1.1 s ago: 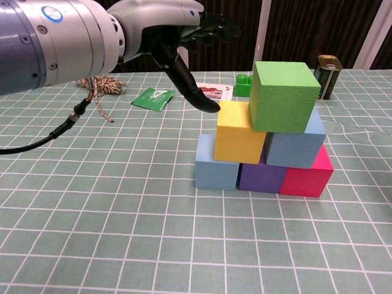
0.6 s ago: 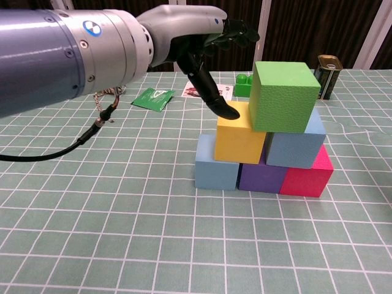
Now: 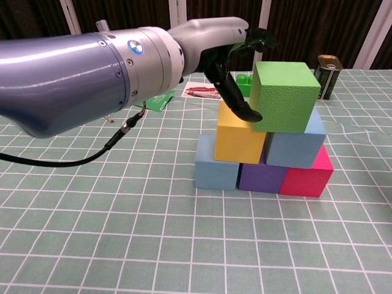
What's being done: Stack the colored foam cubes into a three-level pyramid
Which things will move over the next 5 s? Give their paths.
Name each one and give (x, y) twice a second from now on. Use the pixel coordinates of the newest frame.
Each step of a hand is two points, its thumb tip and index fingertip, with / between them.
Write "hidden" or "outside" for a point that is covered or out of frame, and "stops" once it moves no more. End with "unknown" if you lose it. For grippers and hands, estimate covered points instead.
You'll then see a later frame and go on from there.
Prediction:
five-fingered robot hand: (260, 118)/(274, 43) (270, 116)/(284, 42) (269, 117)/(282, 45) (268, 117)/(280, 46) (267, 116)/(280, 45) (265, 114)/(278, 42) (263, 113)/(276, 40) (262, 115)/(274, 43) (250, 101)/(259, 22) (179, 74)/(180, 1) (100, 63)/(95, 0)

